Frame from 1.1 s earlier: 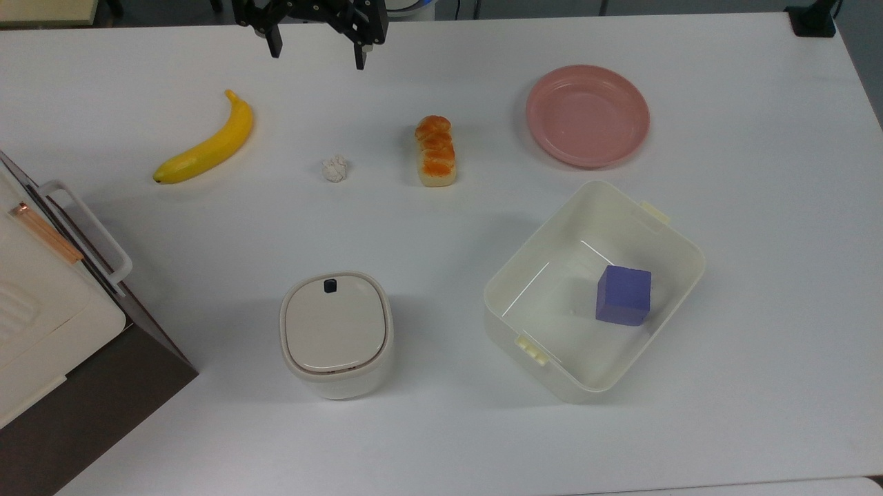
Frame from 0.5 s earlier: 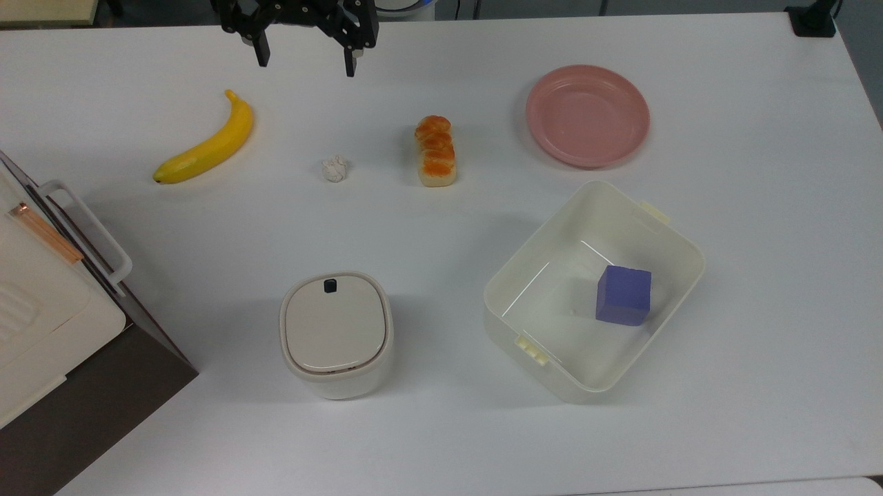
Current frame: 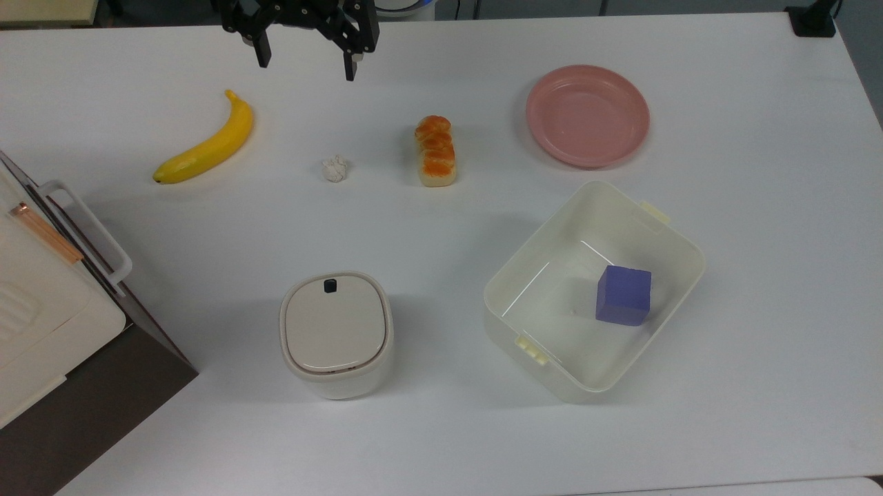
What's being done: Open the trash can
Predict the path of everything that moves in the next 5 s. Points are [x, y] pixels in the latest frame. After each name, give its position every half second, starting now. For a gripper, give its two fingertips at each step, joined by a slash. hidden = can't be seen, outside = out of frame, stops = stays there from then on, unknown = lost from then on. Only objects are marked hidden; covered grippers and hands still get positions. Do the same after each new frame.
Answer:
gripper: [269, 63]/[347, 76] [272, 60]/[350, 73] [273, 59]/[351, 73] [274, 60]/[351, 74] [274, 60]/[351, 74] [295, 75]/[335, 80] [307, 173]/[307, 174] [299, 243]/[299, 244] [298, 259]/[298, 259] [302, 269]/[303, 269] [307, 280]/[308, 281]

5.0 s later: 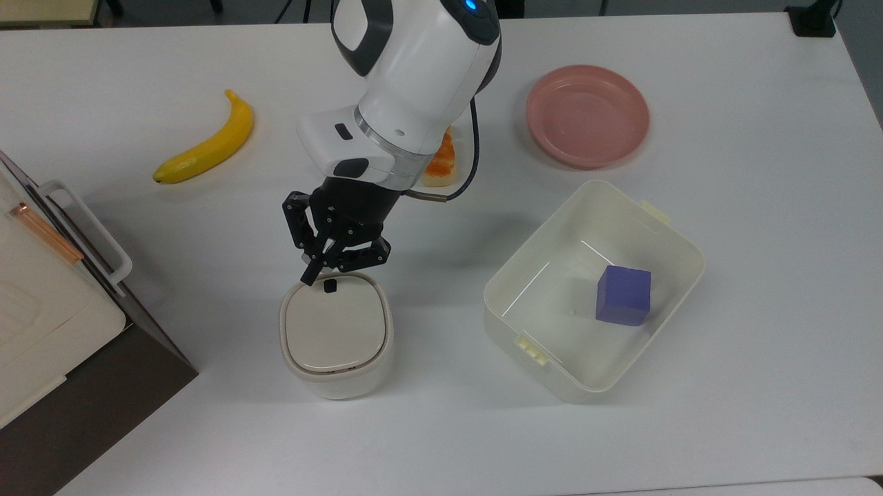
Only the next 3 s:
gripper: [307, 280]/[307, 280] [320, 288]/[320, 288] [321, 291]/[321, 291] [217, 251]/[218, 251] [255, 177]/[256, 177] [293, 91]/[298, 92] [246, 52]/[309, 61]

